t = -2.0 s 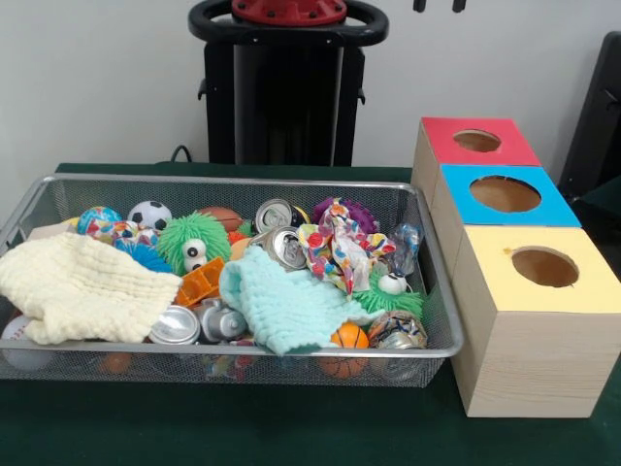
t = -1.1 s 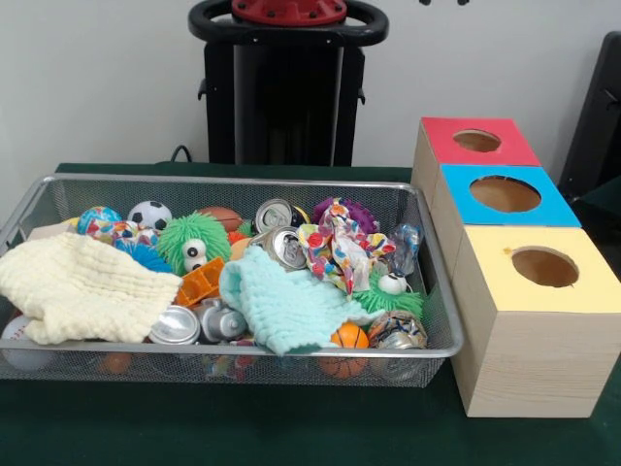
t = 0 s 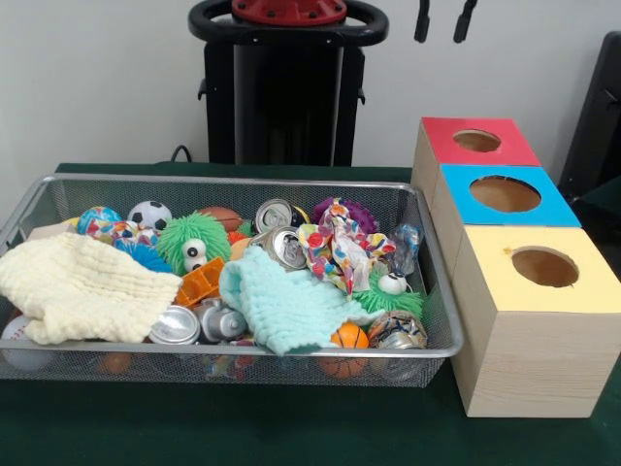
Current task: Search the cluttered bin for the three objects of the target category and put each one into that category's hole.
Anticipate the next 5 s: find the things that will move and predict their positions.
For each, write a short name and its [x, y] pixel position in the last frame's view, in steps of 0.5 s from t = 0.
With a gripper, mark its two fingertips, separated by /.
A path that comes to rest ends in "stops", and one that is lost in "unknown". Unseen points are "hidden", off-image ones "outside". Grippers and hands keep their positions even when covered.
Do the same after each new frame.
gripper: [451, 40]/[423, 41] [471, 62]/[442, 62] [484, 81]/[452, 81] [485, 105]/[450, 105] [484, 125]/[446, 124] [488, 143]/[448, 142] [495, 156]/[456, 155] [527, 155]/[489, 155] [545, 140]/[508, 141] [527, 129]/[489, 129] [489, 125]/[449, 124]

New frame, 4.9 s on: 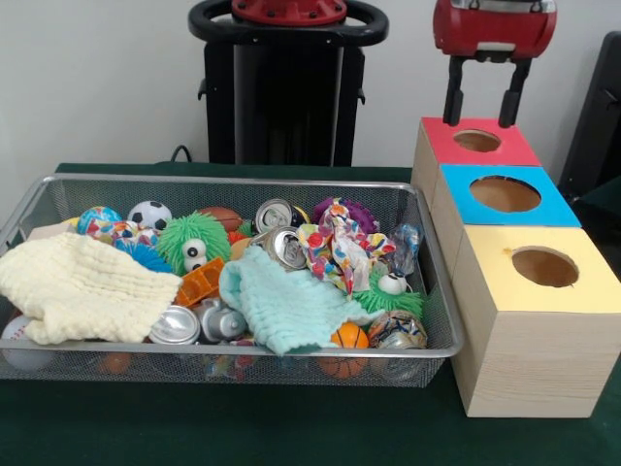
gripper: [495, 125]/[455, 124] [475, 126]/[436, 125] [472, 126]/[433, 125] [486, 125]/[448, 124] [510, 122]/[474, 122] [508, 124]/[472, 124] [476, 129]/[438, 129] [438, 136]/[398, 134] [420, 139]/[380, 137] [424, 145]/[384, 144] [413, 167]/[375, 166]

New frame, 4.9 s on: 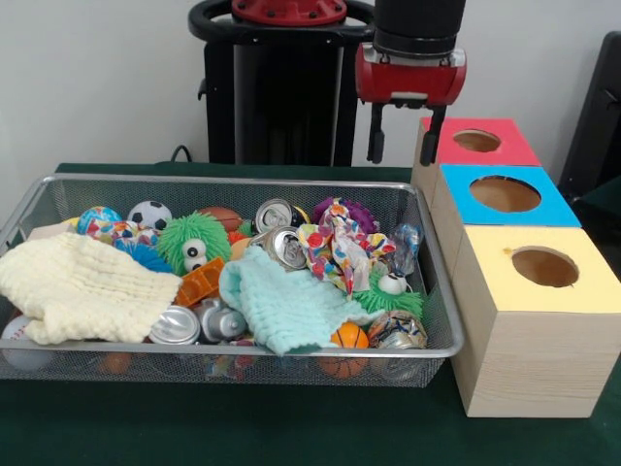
gripper: [417, 159]/[379, 158] [402, 183]/[364, 182] [392, 189]/[355, 188] [388, 194]/[351, 193] [385, 206]/[349, 205] [385, 221]/[350, 221] [393, 230]/[360, 231] [401, 235]/[369, 235] [401, 236]/[368, 237] stops

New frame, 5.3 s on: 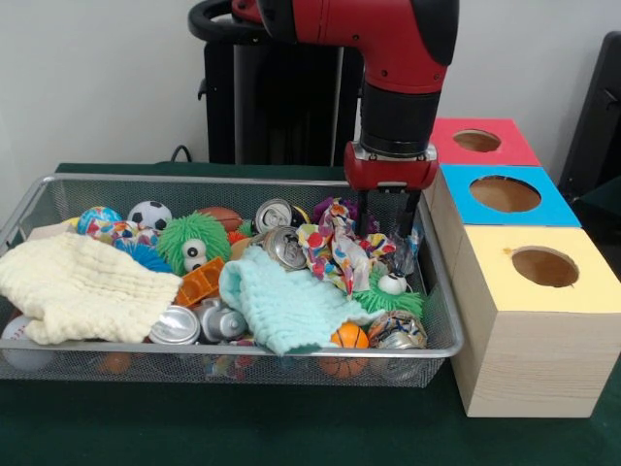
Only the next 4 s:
crushed clear plastic bottle: [403, 249] [401, 245] [400, 241] [397, 229] [397, 226] [397, 226] [399, 224] stops
gripper: [395, 235]/[364, 236] [392, 234]/[362, 235] [388, 232]/[358, 233] [386, 224]/[356, 225] [386, 223]/[356, 224] [386, 222]/[356, 223] [389, 221]/[359, 222] [389, 219]/[360, 220] [389, 216]/[360, 216]

